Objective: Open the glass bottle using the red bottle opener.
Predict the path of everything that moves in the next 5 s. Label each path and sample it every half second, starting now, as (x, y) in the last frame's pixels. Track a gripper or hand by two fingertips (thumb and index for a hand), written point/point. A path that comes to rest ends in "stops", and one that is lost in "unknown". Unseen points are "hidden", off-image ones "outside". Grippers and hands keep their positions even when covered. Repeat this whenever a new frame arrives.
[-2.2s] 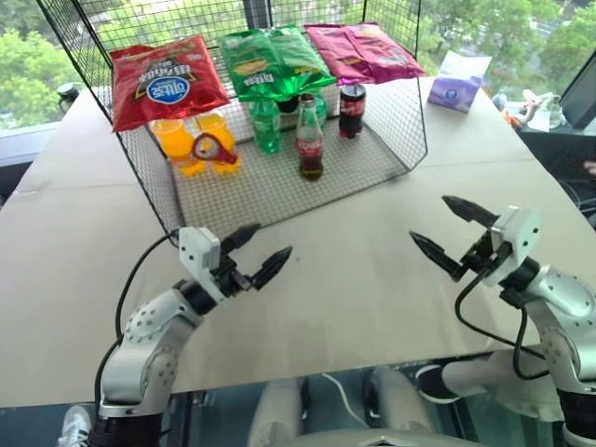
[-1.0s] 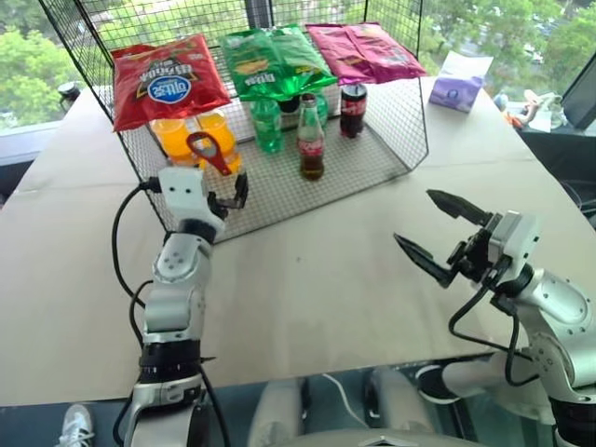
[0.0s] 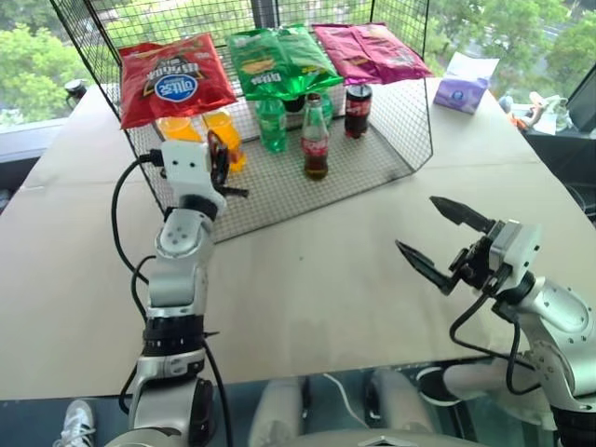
red bottle opener: (220, 151) (224, 148) (273, 186) (297, 209) (304, 219) (310, 223) (311, 226) (311, 229) (310, 232) (311, 234) (316, 231)
left gripper: (209, 140)/(221, 144) (217, 140)/(225, 142) (264, 179)/(271, 182) (289, 201)/(295, 206) (297, 210)/(304, 214) (303, 216)/(310, 220) (305, 220)/(311, 223) (306, 223)/(312, 226) (305, 226)/(311, 229) (305, 229)/(313, 239) (298, 225)/(308, 245)
right gripper: (429, 197)/(395, 240) (435, 196)/(399, 234) (400, 195)/(371, 227) (356, 207)/(339, 229) (328, 222)/(319, 238) (326, 227)/(312, 247) (322, 233)/(311, 251) (318, 240)/(310, 254) (317, 243)/(310, 255) (318, 244)/(311, 256) (323, 242)/(317, 253)

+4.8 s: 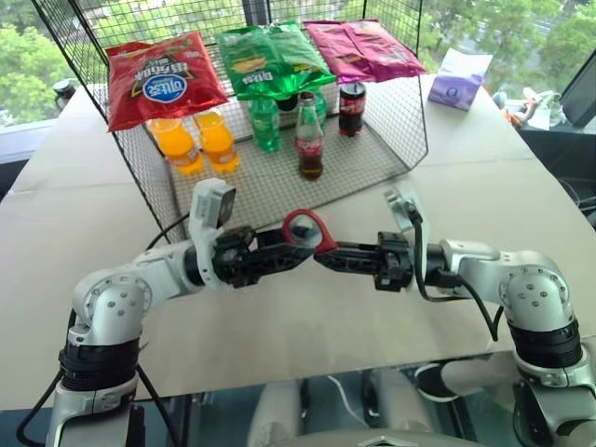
red bottle opener: (312, 235) (322, 226) (386, 186) (402, 186) (403, 186) (403, 186) (403, 187) (397, 184) (383, 184) (370, 183) (369, 185)
glass cola bottle: (309, 141) (310, 140) (318, 138) (320, 138) (321, 138) (321, 138) (330, 141) (342, 158) (344, 189) (346, 221) (346, 221)
metal bottle cap: (306, 96) (308, 94) (317, 92) (320, 92) (320, 92) (319, 92) (328, 96) (340, 113) (346, 145) (352, 177) (353, 179)
left gripper: (304, 230)/(315, 250) (289, 217)/(299, 237) (267, 177)/(299, 194) (291, 142)/(330, 156) (300, 135)/(338, 142) (307, 128)/(341, 131) (317, 130)/(346, 136) (332, 144)/(362, 157) (343, 171)/(365, 191) (354, 197)/(368, 224) (354, 199)/(368, 225)
right gripper: (319, 245)/(313, 256) (330, 238)/(322, 249) (390, 196)/(383, 204) (407, 196)/(398, 204) (407, 195)/(398, 203) (407, 195)/(399, 203) (407, 196)/(399, 204) (403, 190)/(395, 200) (395, 185)/(388, 196) (386, 179)/(381, 192) (384, 180)/(377, 191)

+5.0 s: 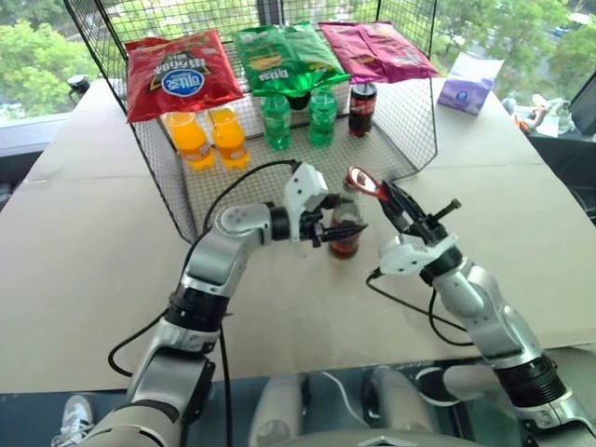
red bottle opener: (369, 185) (364, 185) (367, 184) (372, 183) (369, 181) (382, 186) (399, 192) (411, 203) (414, 228) (414, 238) (410, 238)
metal bottle cap: (353, 179) (351, 177) (354, 178) (360, 180) (360, 179) (350, 210) (337, 248) (319, 277) (323, 278) stops
right gripper: (384, 180)/(377, 191) (378, 181)/(372, 190) (382, 179)/(376, 189) (386, 172)/(384, 183) (383, 170)/(381, 181) (395, 180)/(391, 188) (409, 192)/(403, 198) (418, 210)/(409, 214) (423, 232)/(393, 231) (440, 231)/(405, 233) (431, 209)/(397, 229)
human hand: outside outside outside outside outside outside outside (584, 207)/(574, 197) outside (587, 191)/(576, 189) (583, 193)/(571, 190)

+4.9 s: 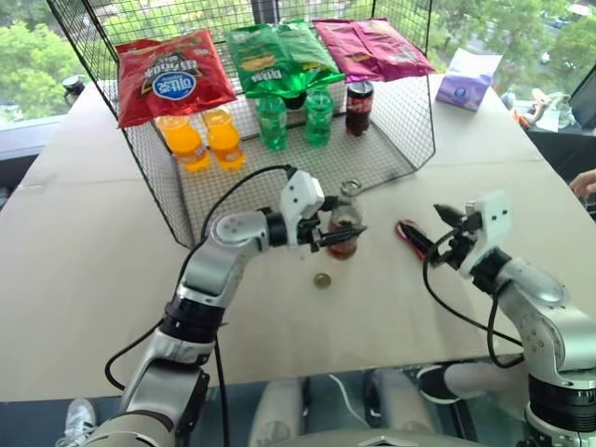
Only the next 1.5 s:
left gripper: (352, 202)/(367, 227) (347, 202)/(361, 227) (339, 199)/(355, 237) (333, 200)/(349, 239)
right gripper: (434, 205)/(399, 222) (420, 223)/(390, 260) (428, 230)/(397, 272) (429, 229)/(399, 272)

